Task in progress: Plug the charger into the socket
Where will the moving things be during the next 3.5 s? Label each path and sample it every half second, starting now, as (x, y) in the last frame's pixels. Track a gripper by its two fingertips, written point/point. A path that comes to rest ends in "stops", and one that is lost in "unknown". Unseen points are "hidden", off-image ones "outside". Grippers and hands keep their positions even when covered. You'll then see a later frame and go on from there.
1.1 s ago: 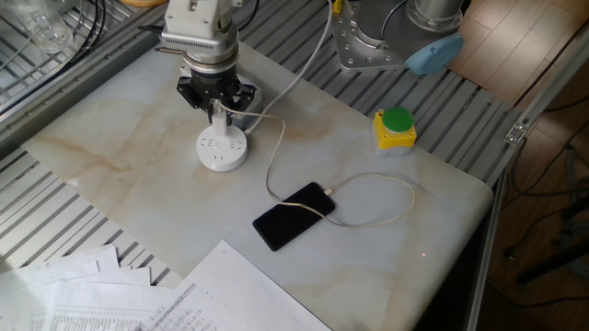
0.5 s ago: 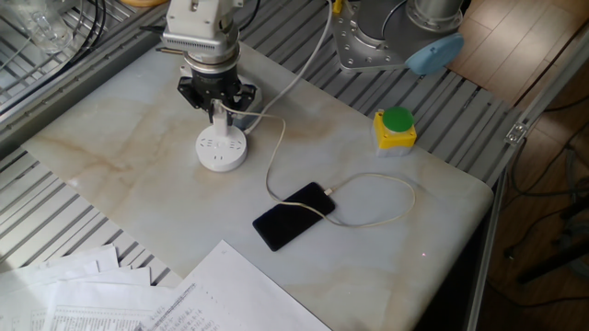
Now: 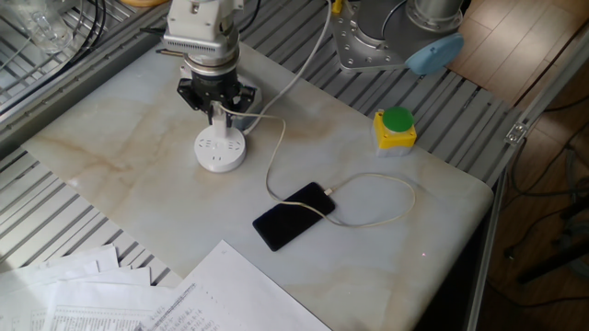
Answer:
gripper: (222, 123)/(222, 123) (221, 129)/(221, 129) (220, 131)/(220, 131) (220, 134)/(220, 134) (226, 130)/(202, 129) (228, 122)/(192, 123) (222, 87)/(213, 87) (223, 57)/(222, 57)

